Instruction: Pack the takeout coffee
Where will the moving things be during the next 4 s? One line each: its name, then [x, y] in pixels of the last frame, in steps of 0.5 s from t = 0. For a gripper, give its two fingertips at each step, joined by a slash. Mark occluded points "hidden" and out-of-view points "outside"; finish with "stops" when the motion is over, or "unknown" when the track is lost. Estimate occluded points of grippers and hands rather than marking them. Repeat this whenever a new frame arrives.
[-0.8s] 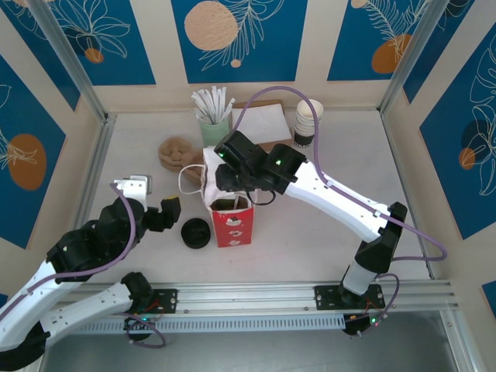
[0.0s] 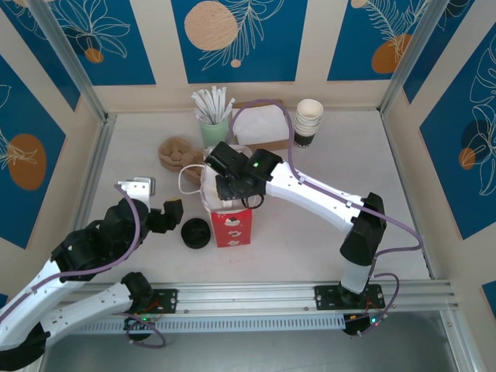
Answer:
robot's left gripper: [148, 197]/[177, 199] [149, 197]/[178, 199] [150, 196]/[179, 198] [150, 196]/[180, 198] [137, 185]/[172, 187] [120, 187]/[154, 184] [122, 193]/[151, 188] [132, 185]/[160, 181] [145, 180]/[172, 181]
robot's right gripper: [225, 191]/[235, 189] [217, 180]/[233, 176] [217, 165]/[229, 163] [215, 174]/[226, 172] [238, 139]/[253, 137] [318, 160]/[341, 166] [323, 182]/[349, 187] [314, 177]/[339, 177] [312, 174]/[336, 173]

